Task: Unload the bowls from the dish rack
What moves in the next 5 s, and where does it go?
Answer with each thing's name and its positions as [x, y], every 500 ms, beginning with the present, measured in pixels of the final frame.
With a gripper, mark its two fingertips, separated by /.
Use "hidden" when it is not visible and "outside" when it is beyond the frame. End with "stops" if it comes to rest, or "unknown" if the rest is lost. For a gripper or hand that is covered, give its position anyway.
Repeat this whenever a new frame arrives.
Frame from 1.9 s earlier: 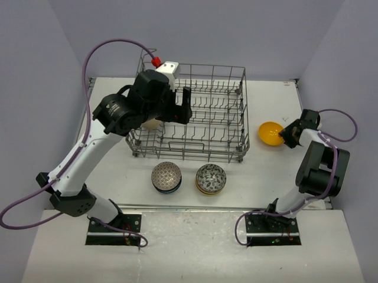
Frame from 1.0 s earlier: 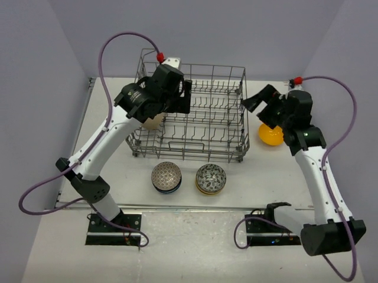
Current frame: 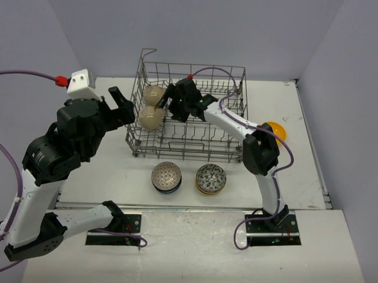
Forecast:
wire dish rack: [188, 111] [188, 111] [187, 110] [185, 109] [184, 108] [181, 106] [180, 106] [178, 105] [176, 103] [173, 102] [172, 102]
beige bowl with white inside: [151, 118] [151, 118] [149, 117] [148, 116] [146, 115] [144, 114] [142, 113] [141, 112] [139, 111] [138, 110] [137, 109]
beige bowl with white inside: [154, 96] [154, 96] [153, 95] [152, 94] [150, 93] [147, 92] [146, 91] [145, 91] [143, 90] [140, 88] [140, 88]
robot's left gripper: [105, 110]/[132, 103] [111, 111]/[138, 107] [117, 112]/[144, 110] [118, 113]/[146, 111] [121, 113]/[148, 112] [123, 114]/[150, 113] [126, 115]/[152, 115] [127, 116]/[153, 115] stops
robot's right gripper: [156, 107]/[171, 117] [150, 112]/[164, 122] [146, 109]/[156, 120] [146, 110]/[153, 120] [146, 109]/[152, 118] [145, 109]/[149, 116] [144, 108]/[147, 115] [143, 109]/[146, 116] [140, 106]/[145, 112] [138, 106]/[143, 111] [137, 103]/[141, 110]

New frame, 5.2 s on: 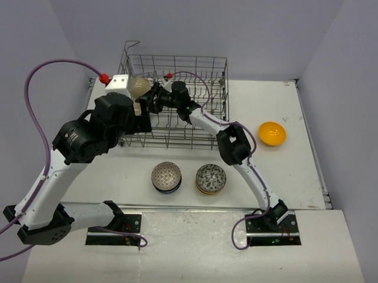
beige bowl with white inside: [136, 108] [133, 109] [131, 110] [132, 111] [134, 104] [169, 85] [264, 70] [276, 114] [279, 124] [277, 130] [272, 131]
robot's left gripper: [121, 118]/[148, 118] [102, 123]/[130, 116] [100, 123]/[128, 116] [100, 123]/[127, 117] [97, 121]/[125, 114] [96, 120]/[124, 113] [107, 117]/[134, 111] [126, 113]/[153, 112] [126, 117]/[152, 117] stops
robot's right gripper: [135, 103]/[140, 109] [130, 104]/[133, 109] [131, 107]/[131, 108] [130, 106]/[130, 106] [132, 100]/[132, 101] [140, 77]/[141, 78] [246, 59]/[248, 60] [263, 116]/[264, 116] [268, 126]/[270, 126] [266, 127]/[267, 127] [260, 130]/[261, 130]

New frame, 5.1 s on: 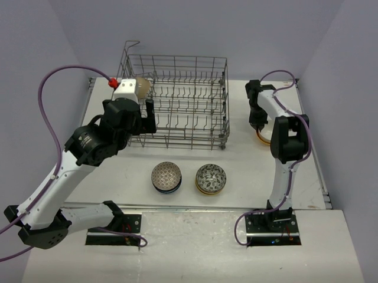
robot's left gripper: [126, 118]/[153, 118] [127, 116]/[153, 116] [128, 116]/[154, 116] [135, 97]/[162, 98] [145, 82]/[166, 86] [144, 75]/[163, 76] [130, 79]/[148, 79] [137, 80]/[155, 81] [133, 85]/[150, 86] stops
robot's right gripper: [260, 131]/[261, 131] [259, 132]/[264, 132] [258, 127]/[267, 128] [255, 112]/[269, 116] [240, 112]/[253, 122] [232, 123]/[245, 132] [232, 129]/[245, 135] [228, 135]/[241, 140] [227, 137]/[240, 142] stops

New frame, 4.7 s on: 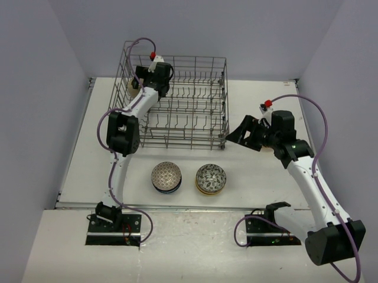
wire dish rack: [171, 101] [168, 101] [166, 101] [165, 102] [163, 102] [161, 102] stops
beige bowl with white inside: [138, 88] [136, 88] [134, 89] [133, 89] [130, 89] [128, 90] [126, 91] stops
robot's left gripper: [132, 83]/[148, 85] [130, 83]/[146, 85] [127, 83]/[143, 85] [126, 84]/[142, 86] [124, 84]/[140, 86] [120, 84]/[136, 86] [116, 85]/[133, 87] [109, 87]/[123, 88] [112, 91]/[117, 92] [115, 93]/[115, 93] [115, 90]/[115, 90]

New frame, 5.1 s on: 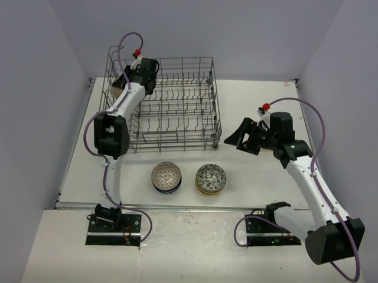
beige bowl with white inside: [122, 89] hidden [219, 111] [218, 114] [220, 117] [226, 116] [271, 123] [271, 125] [269, 129] stops
robot's left gripper: [114, 85]/[114, 85] [123, 70]/[123, 70] [210, 105]/[210, 105] [205, 113]/[205, 113] [208, 114]/[208, 114] [199, 107]/[218, 111] [160, 92]/[185, 94] [158, 101]/[182, 105] [157, 102]/[181, 106] [158, 104]/[181, 109] [156, 108]/[179, 112]
robot's right gripper: [225, 141]/[237, 147] [226, 130]/[237, 135] [233, 92]/[252, 95] [238, 115]/[253, 116] [231, 122]/[238, 123] [238, 121]/[239, 121] [282, 133]/[283, 134] [279, 134]/[279, 134] [276, 133]/[280, 138] [280, 137]/[283, 140] [279, 137]/[281, 140]

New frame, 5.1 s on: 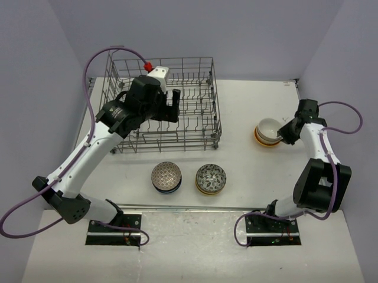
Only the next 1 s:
robot's left gripper: [155, 108]/[178, 112] [119, 102]/[146, 101] [85, 135]/[113, 129]
robot's right gripper: [279, 137]/[282, 140] [287, 101]/[310, 113] [283, 154]/[310, 160]

